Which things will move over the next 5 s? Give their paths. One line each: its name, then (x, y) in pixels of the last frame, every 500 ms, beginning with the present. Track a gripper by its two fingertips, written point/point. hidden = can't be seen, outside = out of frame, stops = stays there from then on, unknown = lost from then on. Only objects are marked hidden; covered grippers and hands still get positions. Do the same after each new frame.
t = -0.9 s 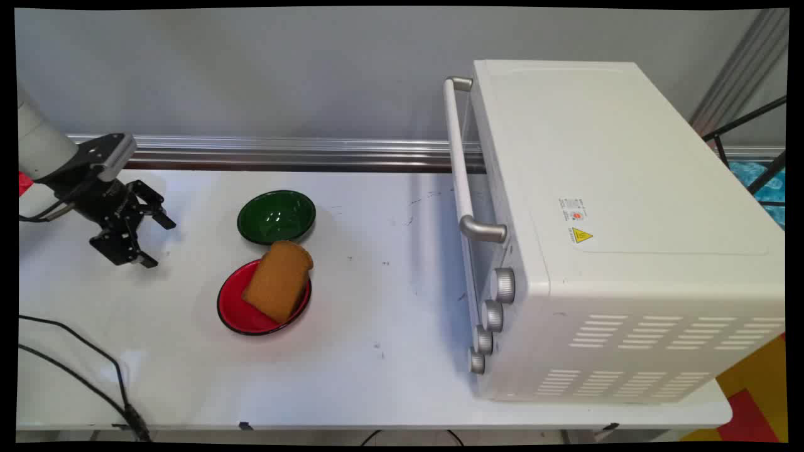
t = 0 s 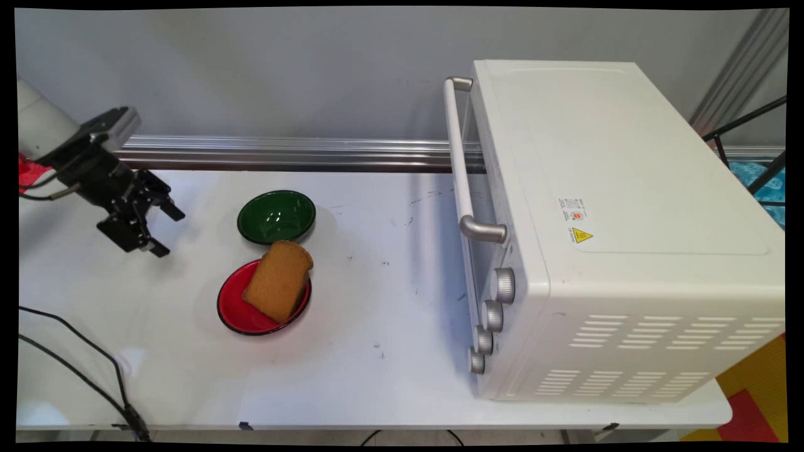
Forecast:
glass oven door with handle: (472, 206) (472, 206) (472, 206) (472, 206) (472, 206) (472, 206) (472, 206) (472, 206) (472, 206) (467, 206) (455, 207)
black robot gripper: (166, 254)/(182, 217) (199, 216)/(212, 180) (266, 165)/(273, 130) (339, 114)/(338, 83) (365, 106)/(362, 83) (392, 98)/(387, 83) (416, 96)/(410, 87) (436, 112)/(429, 102) (457, 128)/(448, 116) (459, 143)/(451, 130) (440, 155)/(435, 143)

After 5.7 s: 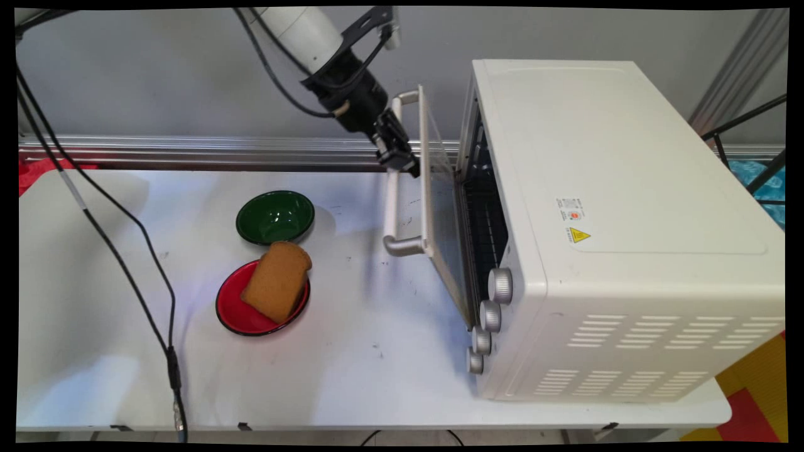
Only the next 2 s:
glass oven door with handle: (438, 208) (420, 214) (408, 221) (403, 227) (400, 231)
black robot gripper: (416, 172)/(413, 161) (379, 189)/(381, 178) (356, 202)/(359, 191) (346, 212)/(351, 201) (340, 218)/(345, 207)

